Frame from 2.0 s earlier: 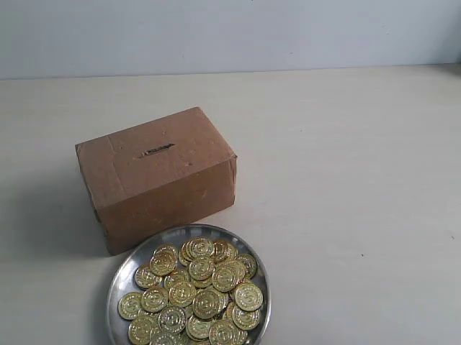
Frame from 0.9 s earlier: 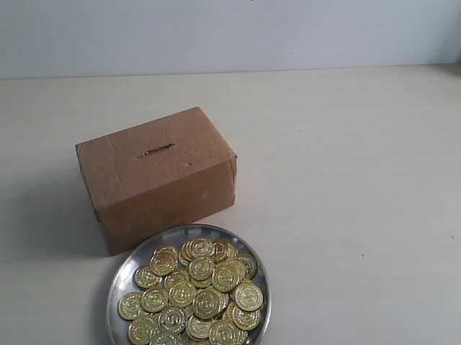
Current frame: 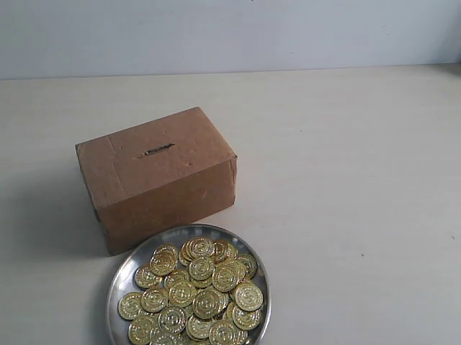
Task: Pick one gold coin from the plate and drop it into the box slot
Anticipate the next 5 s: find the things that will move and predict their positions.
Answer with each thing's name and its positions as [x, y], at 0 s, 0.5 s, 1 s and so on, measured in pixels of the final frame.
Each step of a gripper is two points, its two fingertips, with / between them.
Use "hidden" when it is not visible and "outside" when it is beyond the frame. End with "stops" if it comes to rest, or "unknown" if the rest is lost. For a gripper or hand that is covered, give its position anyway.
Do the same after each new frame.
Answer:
robot's right gripper: outside [351, 118]/[352, 118] [257, 223]/[257, 223] [231, 269]/[231, 261] [227, 290]/[227, 250] [221, 295]/[221, 256] [222, 297]/[222, 258] [224, 302]/[223, 264] [224, 302]/[223, 264] [217, 301]/[218, 263] [216, 300]/[217, 268]

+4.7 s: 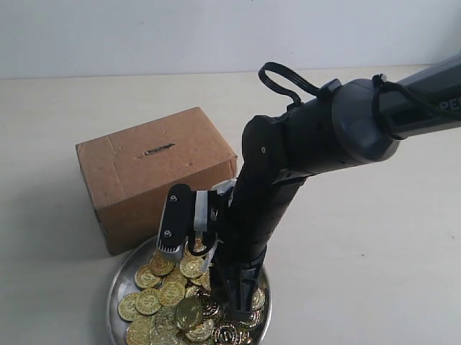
gold coin: hidden hidden hidden [192, 271] [195, 280] [192, 273] [192, 258] [193, 244] [189, 222] [185, 212] hidden
robot's left gripper: outside outside outside outside outside outside outside [37, 229]/[37, 212] [94, 214]/[98, 186] [150, 217]/[165, 198] [171, 206]/[188, 191]
robot's right gripper: [217, 305]/[218, 267] [216, 298]/[217, 268] [213, 287]/[213, 257] [206, 293]/[205, 255] [202, 307]/[201, 266] [203, 304]/[201, 264] [200, 289]/[197, 250] [201, 269]/[199, 231] [191, 240]/[191, 204] [188, 235]/[189, 199] [183, 228]/[186, 192]

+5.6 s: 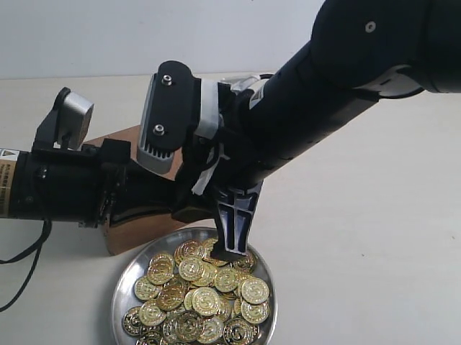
robot's left gripper: [189, 201]/[191, 198] [189, 213]/[190, 212] [181, 239]/[182, 238] [176, 247]/[177, 247] [179, 253]/[179, 255] [180, 256]/[180, 259] [182, 255]/[182, 258] [179, 253]/[179, 254] [170, 155]/[171, 156] [160, 112]/[161, 113] [156, 134]/[157, 134]
robot's right gripper: [178, 221]/[182, 186] [180, 229]/[183, 194] [181, 246]/[186, 213] [199, 246]/[206, 210] [202, 267]/[210, 231] [200, 272]/[200, 270] [211, 273]/[211, 272] [245, 275]/[245, 273] [221, 258]/[222, 258] [218, 251]/[218, 251] [217, 251]/[217, 250]

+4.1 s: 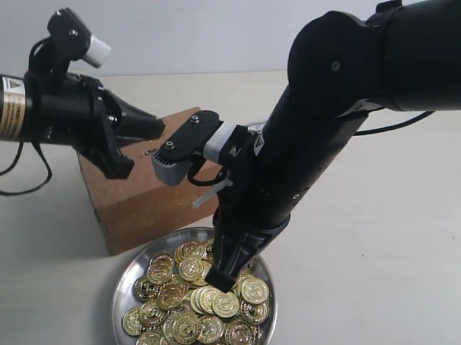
robot's left gripper: [165, 129]/[165, 130] [166, 121]/[167, 122] [157, 136]/[158, 136] [167, 149]/[167, 150] [166, 147]/[167, 148] [166, 143]/[166, 144] [164, 131]/[174, 149] [147, 73]/[147, 74] [68, 44]/[69, 44] [35, 6]/[36, 6] outside
robot's right gripper: [219, 255]/[220, 254] [217, 251]/[218, 251] [217, 251]/[217, 250] [217, 251]/[217, 250] [217, 250]/[217, 250] [217, 250]/[217, 250] [217, 250]/[217, 250] [189, 125]/[189, 125] outside outside outside

